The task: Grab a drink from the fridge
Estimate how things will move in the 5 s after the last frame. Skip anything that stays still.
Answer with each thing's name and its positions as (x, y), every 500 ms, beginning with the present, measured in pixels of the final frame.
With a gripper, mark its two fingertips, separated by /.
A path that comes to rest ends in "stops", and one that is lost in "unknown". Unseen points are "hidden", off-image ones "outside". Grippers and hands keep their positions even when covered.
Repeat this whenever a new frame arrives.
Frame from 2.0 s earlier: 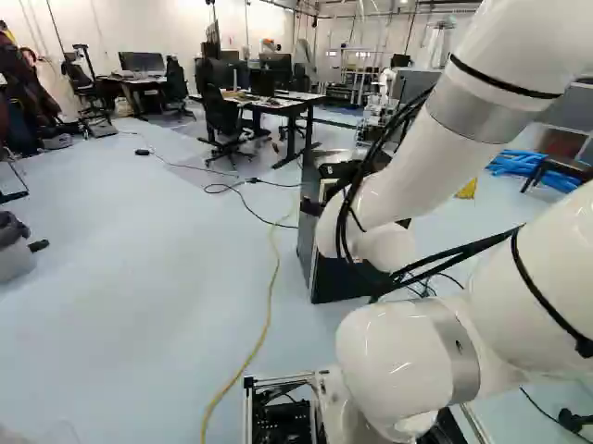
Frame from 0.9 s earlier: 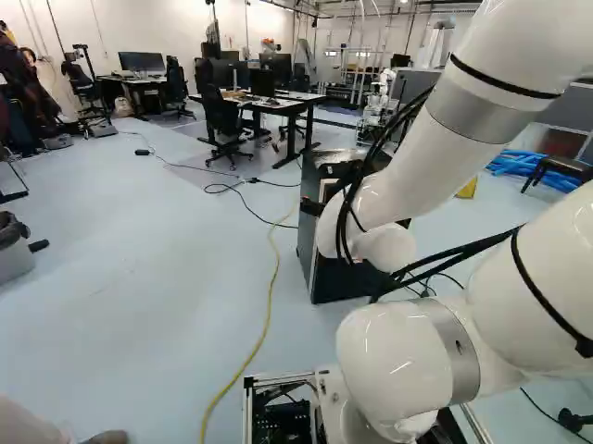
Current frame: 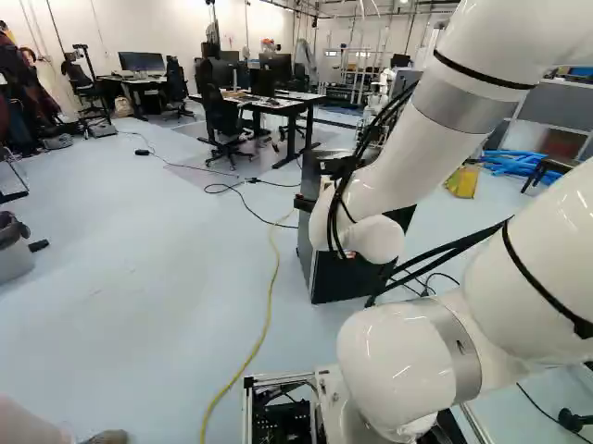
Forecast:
robot's right gripper: (300, 197)/(340, 196) (299, 194)/(338, 195) (297, 192)/(336, 195) (298, 195)/(335, 200) (307, 196)/(344, 205) (316, 198)/(351, 209) (320, 195)/(355, 208) (317, 192)/(351, 205) (317, 190)/(350, 204) (317, 188)/(349, 203) (318, 193)/(348, 209)

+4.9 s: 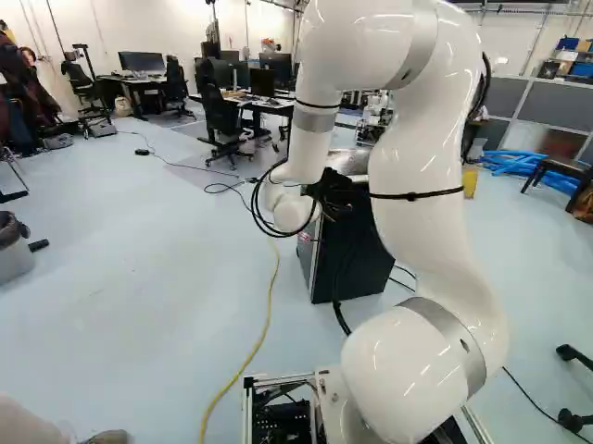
black mini fridge door: (362, 240) (362, 240) (362, 240) (362, 240) (362, 240) (363, 242) (368, 251) (370, 256) (371, 256) (375, 260) (384, 264)
robot's right gripper: (318, 192)/(348, 207) (321, 192)/(352, 207) (324, 190)/(354, 206) (324, 189)/(354, 205) (327, 189)/(356, 205) (331, 190)/(361, 207) (337, 194)/(368, 211) (346, 199)/(378, 217) (355, 205)/(390, 223) (371, 209)/(408, 230) (388, 215)/(427, 239)

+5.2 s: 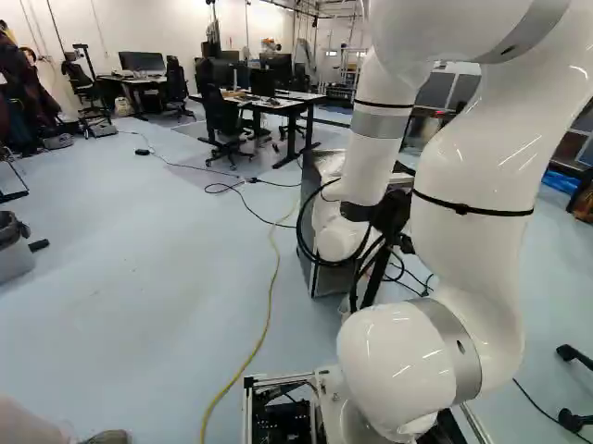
black mini fridge door: (388, 265) (401, 267) (415, 268) (427, 267) (439, 265) (448, 262) (455, 259) (460, 257) stops
robot's right gripper: (394, 217)/(434, 242) (413, 223)/(454, 252) (440, 232)/(480, 266) (467, 239)/(505, 278) (495, 247)/(531, 290) (516, 248)/(548, 291) (533, 246)/(560, 289) (545, 245)/(569, 287) (530, 236)/(565, 277) (504, 227)/(549, 263) (475, 220)/(524, 251)

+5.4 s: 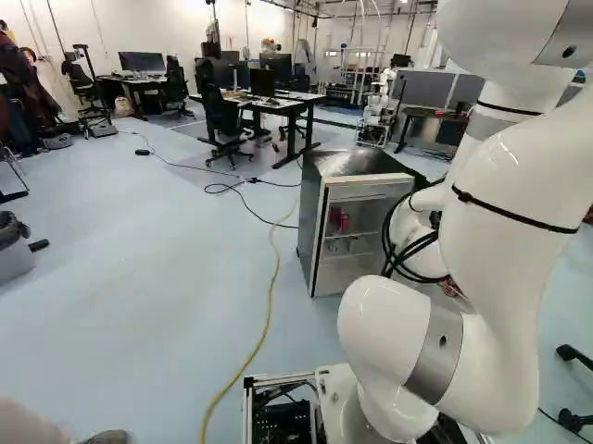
robot's right gripper: (450, 216)/(499, 241) (422, 209)/(469, 226) (396, 205)/(439, 215) (373, 207)/(411, 212) (363, 214)/(397, 217) (360, 221)/(393, 224) (357, 227)/(389, 230) (353, 232)/(384, 236) (347, 237)/(376, 239) (342, 237)/(369, 238) (340, 231)/(367, 231)

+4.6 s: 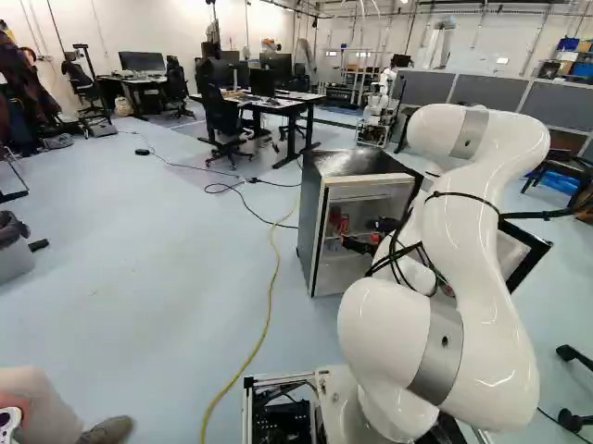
robot's right gripper: (341, 235)/(369, 236) (339, 230)/(366, 230) (336, 227)/(362, 226) (335, 228)/(361, 226) (337, 230)/(362, 229) (337, 231)/(363, 230) (335, 229)/(361, 227) (334, 227)/(359, 224) (333, 225)/(357, 222) stops

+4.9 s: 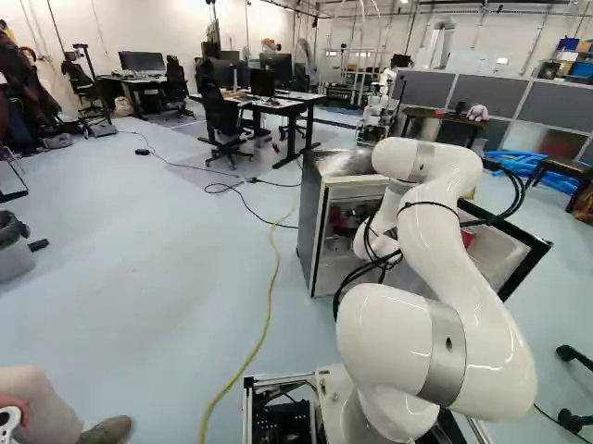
robot's right gripper: (333, 225)/(354, 222) (333, 225)/(354, 221) (332, 223)/(352, 219) (331, 222)/(351, 218) (330, 221)/(350, 216) (332, 219)/(346, 216) stops

